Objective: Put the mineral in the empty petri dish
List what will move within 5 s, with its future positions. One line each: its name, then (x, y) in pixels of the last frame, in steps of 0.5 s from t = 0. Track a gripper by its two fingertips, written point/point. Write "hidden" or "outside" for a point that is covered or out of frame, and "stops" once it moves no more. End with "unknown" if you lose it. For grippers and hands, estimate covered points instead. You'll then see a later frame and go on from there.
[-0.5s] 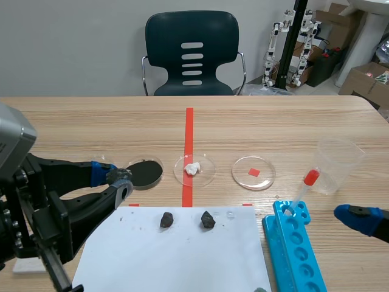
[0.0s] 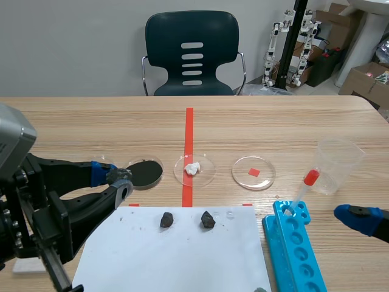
dark grey mineral rock: (119, 176) (121, 175) (124, 173) (128, 155) hidden hidden hidden hidden (92, 169) stops
robot's left gripper: (117, 175)/(124, 183) (117, 176)/(124, 184) (132, 182)/(139, 187) (116, 146)/(124, 147) (97, 147)/(103, 147) (88, 169)/(95, 169) (88, 170)/(95, 170) (81, 165)/(97, 164) (64, 159)/(107, 155) (81, 142)/(123, 142) (81, 143)/(123, 143)

